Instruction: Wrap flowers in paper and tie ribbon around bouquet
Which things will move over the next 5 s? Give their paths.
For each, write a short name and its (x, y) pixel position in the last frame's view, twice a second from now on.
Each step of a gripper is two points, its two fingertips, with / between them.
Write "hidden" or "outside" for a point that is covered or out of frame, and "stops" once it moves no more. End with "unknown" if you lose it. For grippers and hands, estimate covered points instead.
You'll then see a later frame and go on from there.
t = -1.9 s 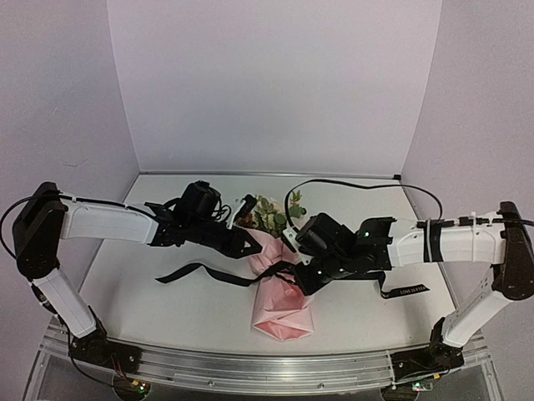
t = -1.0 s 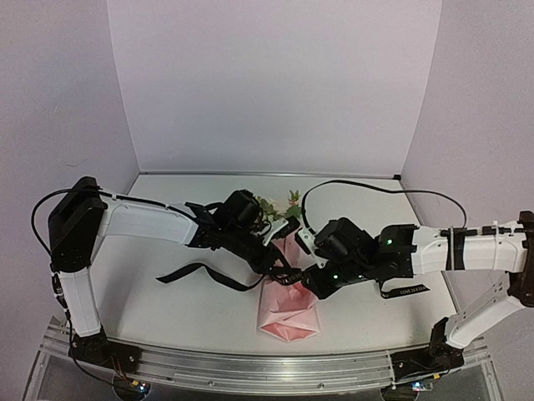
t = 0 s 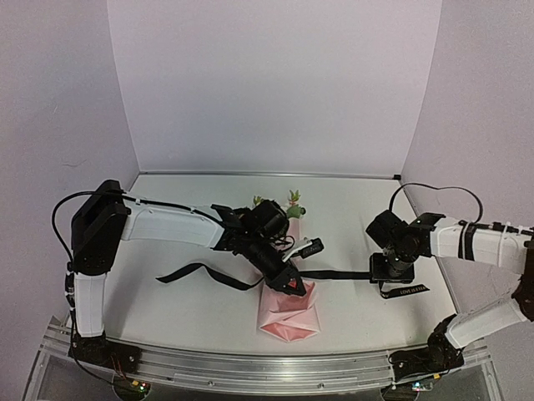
black lettered ribbon: (286, 277) (286, 277) (283, 274) (270, 268) (257, 277) (255, 282) (256, 287) (258, 291) stops
left gripper: (302, 296)/(306, 292) (308, 290)/(313, 287) (306, 275)/(311, 270) (281, 233)/(286, 224) (255, 206)/(257, 202) (247, 217)/(250, 213) (247, 225)/(250, 220) (259, 236)/(263, 231) (279, 272)/(288, 265) (287, 284)/(297, 277) (280, 269)/(289, 265)
right gripper: (375, 282)/(375, 272) (375, 283)/(375, 276) (367, 269)/(366, 264) (335, 224)/(332, 219) (289, 261)/(285, 256) (273, 280)/(269, 276) (276, 294)/(272, 289) (295, 307)/(291, 301) (323, 305)/(319, 298) (332, 306)/(327, 299) (316, 309)/(311, 303)

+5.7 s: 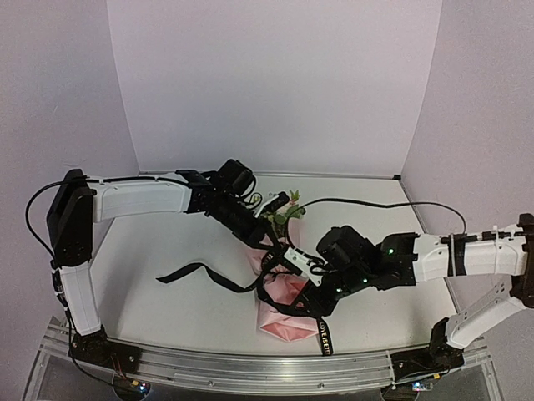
black lettered ribbon: (260, 288) (260, 286) (260, 285) (261, 280) (268, 278) (269, 280) (267, 282) (267, 282) (267, 281) (265, 278) (263, 274)
left gripper: (272, 250)/(279, 248) (267, 249)/(274, 247) (262, 248)/(268, 246) (253, 245)/(258, 242) (244, 248)/(249, 245) (243, 255)/(248, 252) (244, 261)/(249, 257) (245, 259)/(249, 255) (245, 259)/(249, 255) (243, 260)/(247, 256) (241, 262)/(245, 257)
right gripper: (296, 313)/(290, 308) (295, 308)/(290, 304) (293, 304)/(290, 299) (318, 288)/(315, 284) (346, 287)/(343, 283) (335, 287)/(331, 282) (317, 284)/(312, 279) (304, 281)/(299, 276) (304, 283)/(299, 278) (307, 276)/(302, 271) (309, 268)/(306, 263)

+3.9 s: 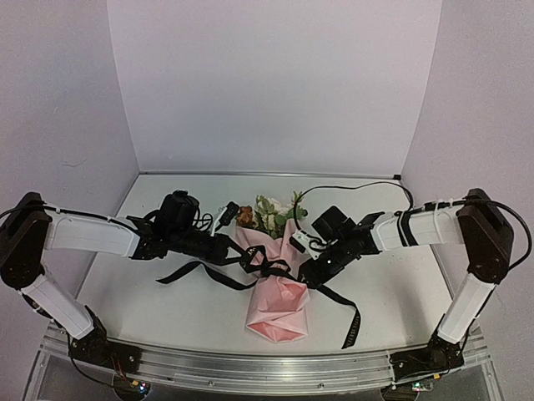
black lettered ribbon: (267, 282) (265, 278) (263, 275) (262, 273) (261, 273) stops
left gripper: (245, 259)/(249, 255) (243, 260)/(247, 256) (241, 261)/(245, 257) (242, 263)/(246, 259) (255, 268)/(259, 262) (268, 273)/(272, 266) (279, 276)/(284, 268) (284, 275)/(289, 266) (286, 273)/(289, 265) (289, 274)/(291, 266) (291, 273)/(293, 266)
right gripper: (304, 285)/(298, 280) (306, 277)/(301, 272) (308, 269)/(305, 265) (310, 263)/(307, 259) (306, 261)/(303, 257) (301, 260)/(299, 255) (298, 258)/(295, 253) (296, 255)/(293, 250) (294, 258)/(291, 253) stops

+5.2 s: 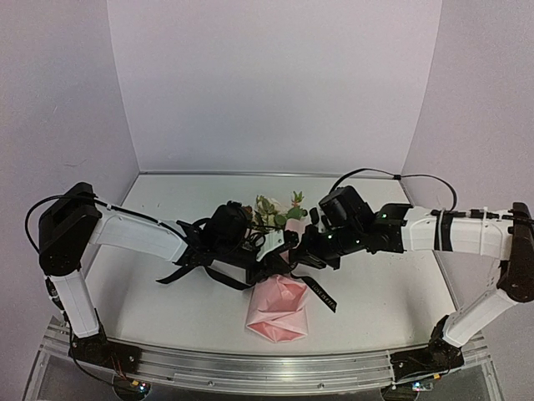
left gripper: (291, 272)/(294, 266) (291, 273)/(293, 266) (290, 274)/(293, 266) (286, 273)/(290, 266) (279, 270)/(283, 265) stops
right gripper: (295, 261)/(291, 256) (293, 268)/(291, 263) (292, 275)/(290, 271) (290, 277)/(288, 273) (283, 270)/(282, 264) (284, 266)/(283, 261) (286, 272)/(284, 267) (288, 268)/(286, 263) (283, 264)/(283, 256) (284, 264)/(288, 250) (284, 263)/(287, 248)

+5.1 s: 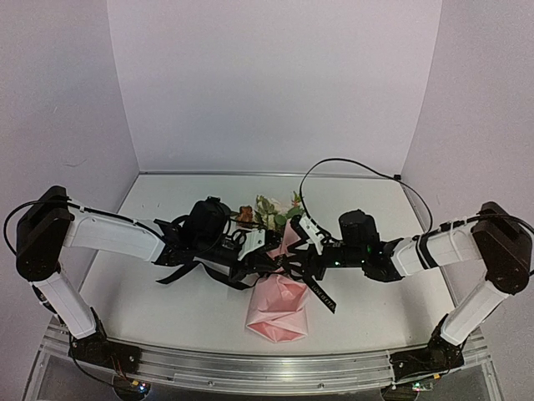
left gripper: (276, 268)/(279, 264) (275, 270)/(278, 265) (272, 272)/(275, 265) (266, 231)/(263, 217) (267, 240)/(270, 236) (260, 267)/(264, 262) (253, 268)/(257, 264) (263, 267)/(267, 263) (272, 269)/(276, 265) (269, 270)/(274, 268) (269, 267)/(273, 263)
right gripper: (284, 263)/(287, 248) (279, 262)/(280, 249) (284, 261)/(283, 254) (290, 280)/(290, 275) (289, 270)/(287, 266) (290, 273)/(288, 269) (290, 274)/(289, 270) (295, 277)/(293, 272) stops

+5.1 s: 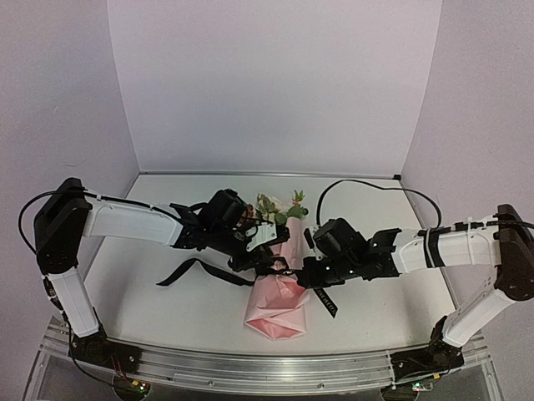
right gripper: (297, 276)/(295, 272) (297, 277)/(295, 272) (290, 275)/(289, 270) (283, 274)/(282, 269) (288, 276)/(286, 270) (296, 276)/(294, 271) (294, 275)/(293, 269) (290, 273)/(288, 267) (282, 274)/(281, 268) (279, 271)/(279, 264) (275, 264)/(274, 256)

